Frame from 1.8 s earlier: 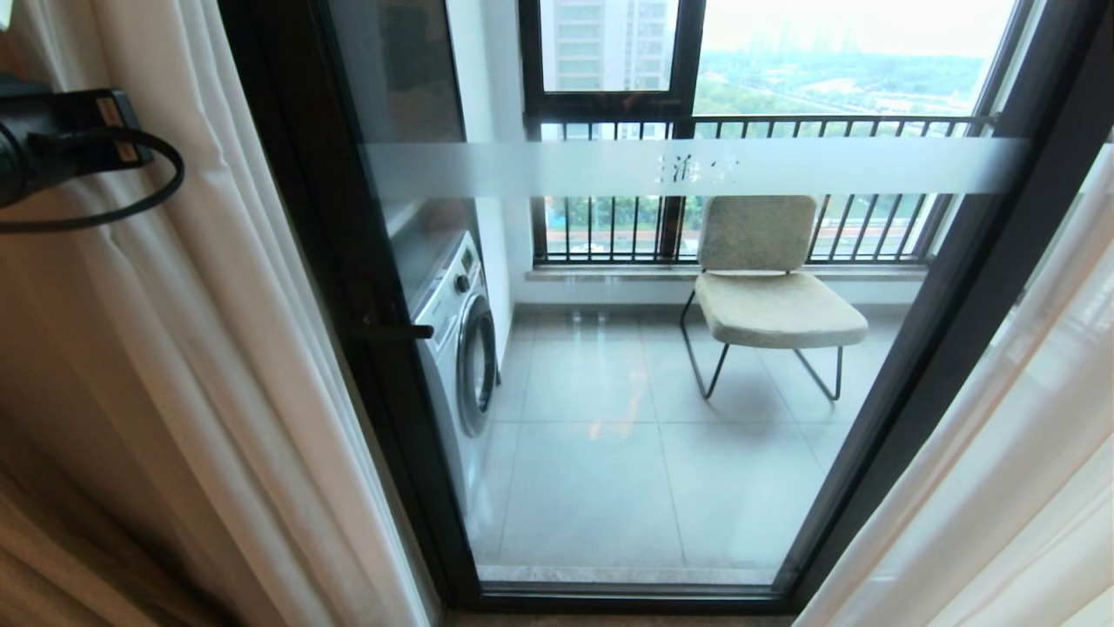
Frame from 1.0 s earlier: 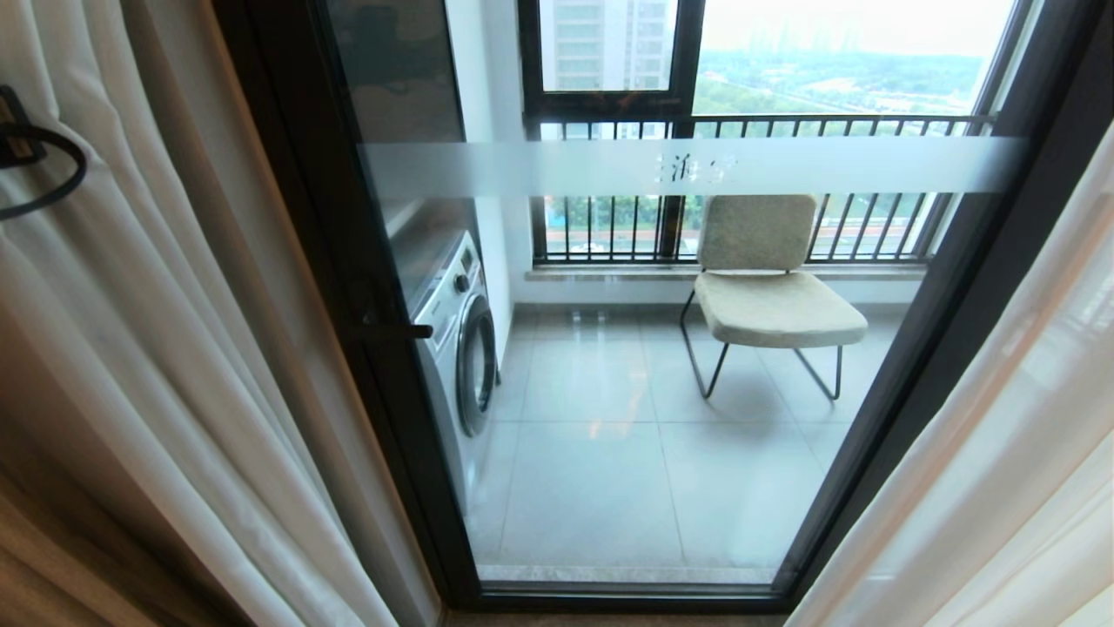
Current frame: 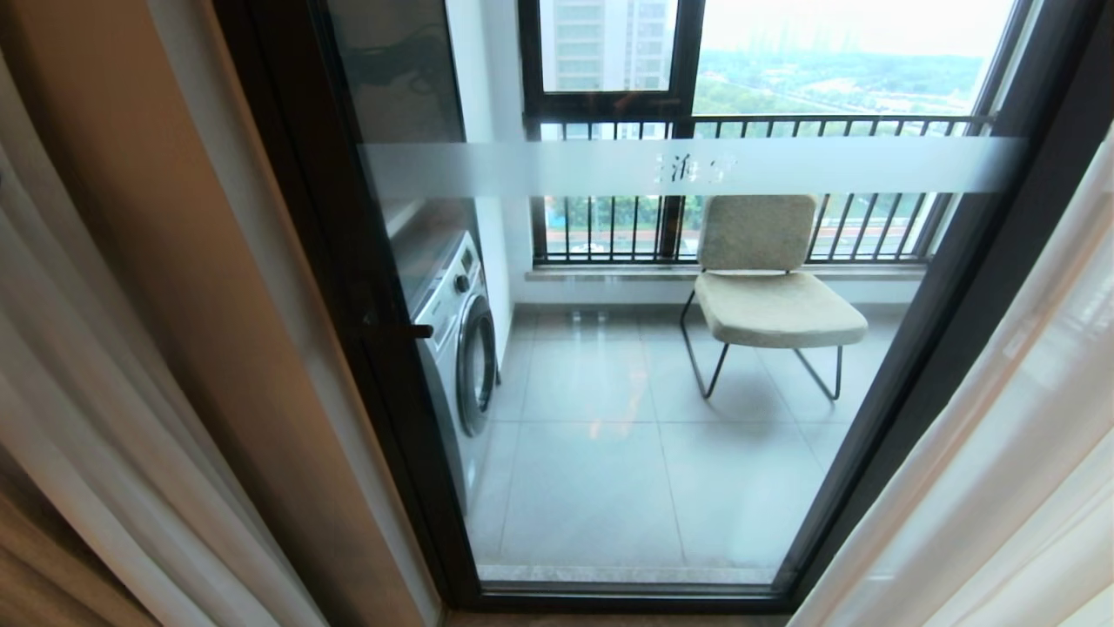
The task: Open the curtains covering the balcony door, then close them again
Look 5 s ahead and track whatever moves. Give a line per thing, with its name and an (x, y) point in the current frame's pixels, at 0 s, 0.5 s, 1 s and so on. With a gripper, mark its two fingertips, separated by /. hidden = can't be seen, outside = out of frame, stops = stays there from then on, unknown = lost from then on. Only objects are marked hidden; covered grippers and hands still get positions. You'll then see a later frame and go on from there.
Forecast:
white sheer curtain: (113, 404) (99, 455) (91, 484) (104, 455) (117, 426) (124, 402) (126, 380) stops

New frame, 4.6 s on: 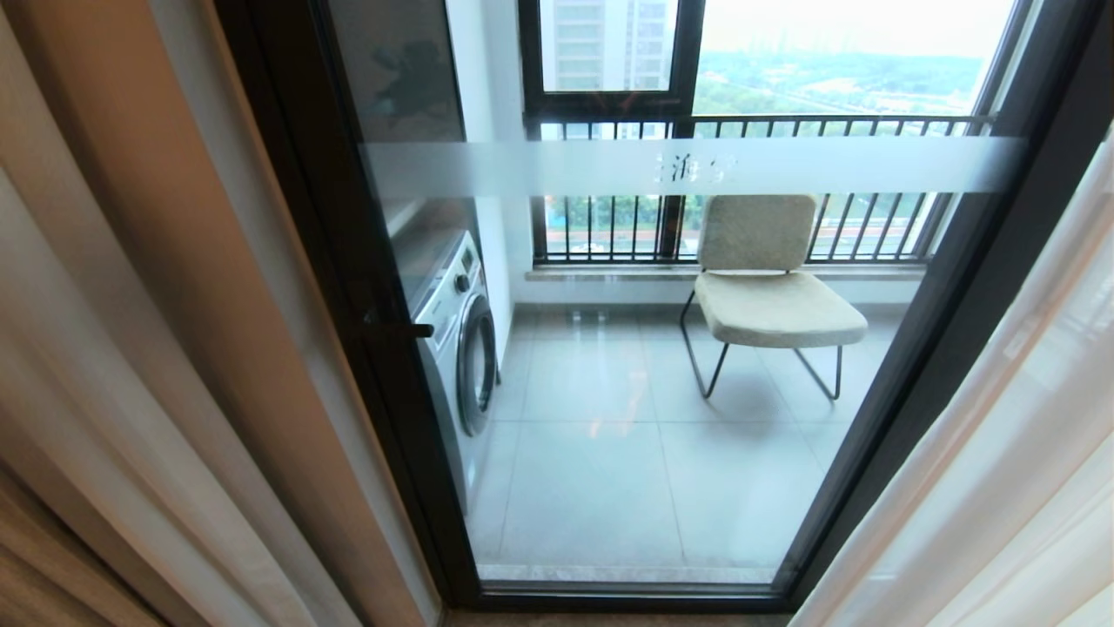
white sheer curtain: (125, 374) (125, 374) (125, 374) (125, 374) (125, 374) (125, 374) (125, 374) (125, 375) (124, 376) (122, 377) (115, 400)
white sheer curtain: (1006, 456) (1006, 456) (1006, 456) (1006, 456) (1006, 456) (1006, 456) (1006, 456) (1005, 455) (1003, 452) (1002, 449) (991, 423)

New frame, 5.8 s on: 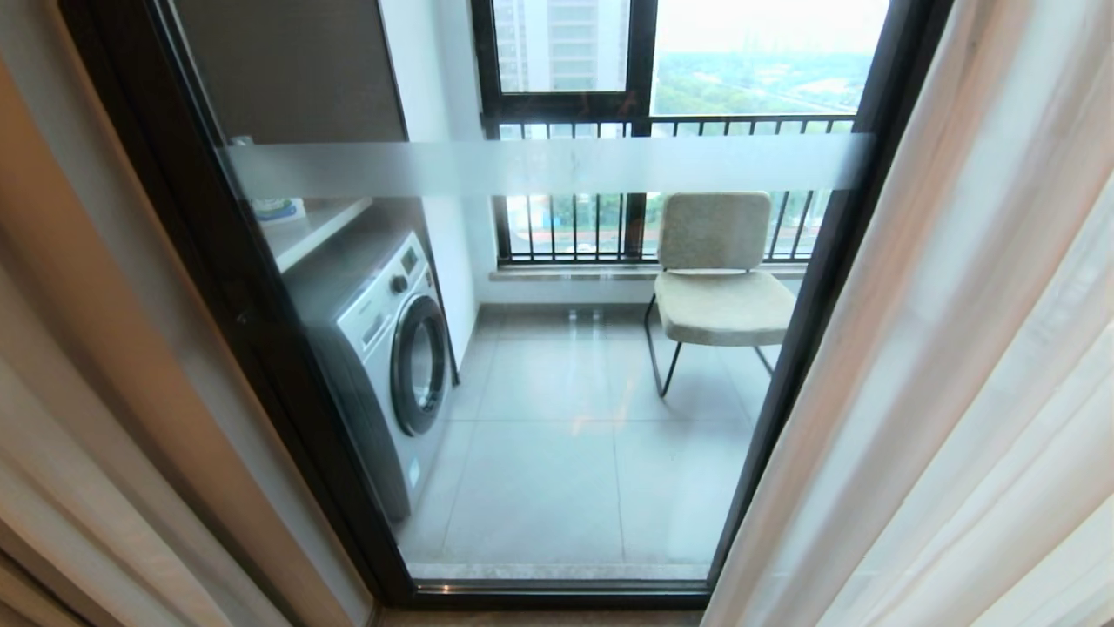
white sheer curtain: (94, 465) (84, 500) (74, 520) (72, 525) stops
white sheer curtain: (963, 348) (925, 329) (889, 317) stops
right gripper: outside outside outside outside outside outside outside outside (1006, 219)/(1023, 206) (920, 202)/(950, 184) (837, 164)/(895, 144)

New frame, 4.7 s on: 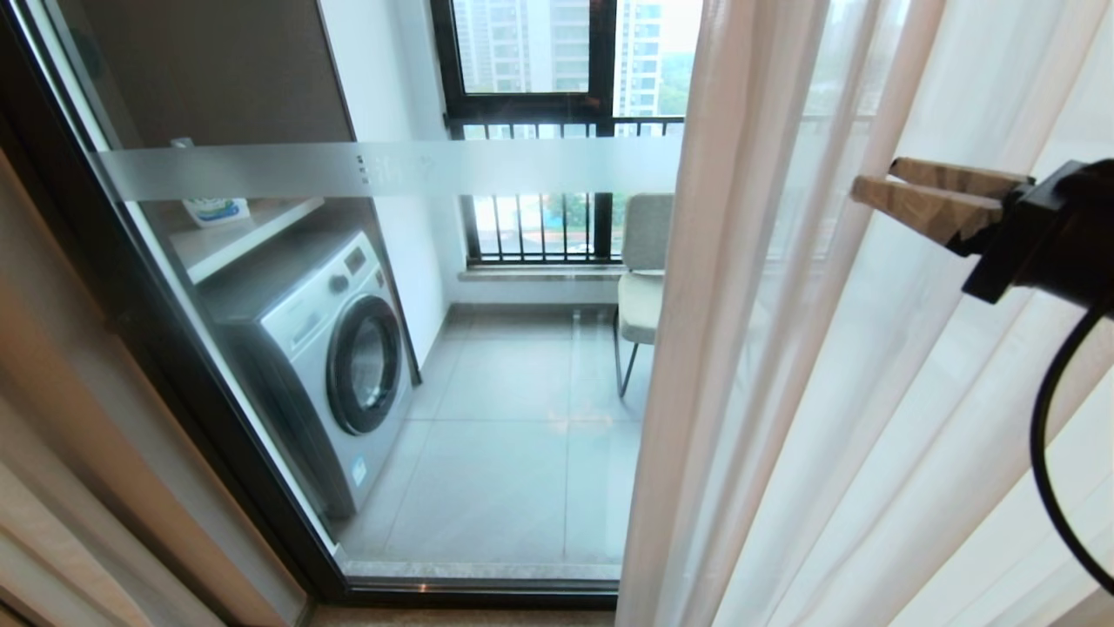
right gripper: (853, 188)/(893, 167) (824, 143)/(896, 124) (803, 119)/(888, 102) (793, 107)/(886, 91) (819, 117)/(926, 99) (850, 110)/(966, 91) (801, 94)/(914, 82) (756, 118)/(852, 104) (773, 108)/(841, 98) (789, 98)/(830, 92) (819, 88)/(839, 85)

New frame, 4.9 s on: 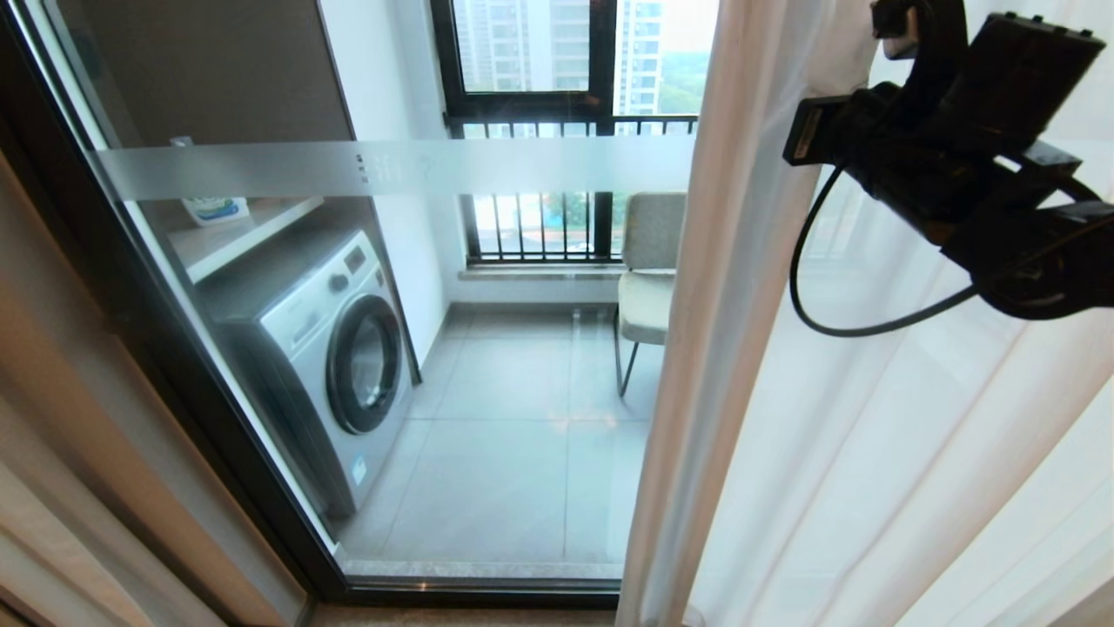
white sheer curtain: (888, 317) (896, 318) (905, 319) (919, 320) (926, 320) (911, 322) (894, 319) (891, 317) (895, 318) (901, 319) (906, 320)
right gripper: (801, 91)/(822, 87) (871, 82)/(889, 79) (942, 73)/(956, 71) (979, 77)/(993, 75) (987, 80)/(1001, 78) (986, 84)/(999, 83) (982, 91)/(996, 90) (983, 91)/(997, 89) (986, 91)/(1000, 89) stops

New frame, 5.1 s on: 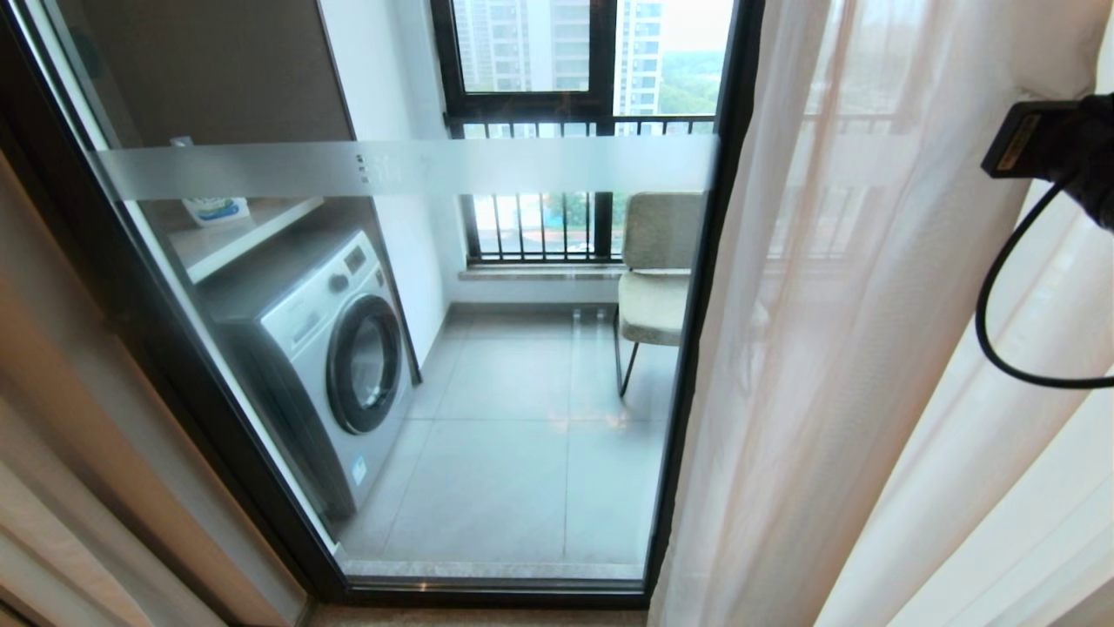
white sheer curtain: (70, 528) (70, 528) (70, 528) (62, 545) (53, 565) (45, 581) (37, 590) (30, 600) (23, 608) (12, 617) hidden
white sheer curtain: (907, 320) (900, 319) (895, 319) (867, 312) (877, 312) (890, 313) (898, 313) stops
right gripper: (994, 91)/(1008, 89) (994, 96)/(1008, 94) (990, 99)/(1004, 98) (993, 97)/(1007, 96) (1013, 94)/(1027, 92) (1029, 94)/(1043, 92) (1041, 95)/(1055, 93) (1050, 95)/(1064, 93) (1055, 94)/(1069, 92) (1083, 92)/(1097, 91) (1084, 92)/(1098, 91)

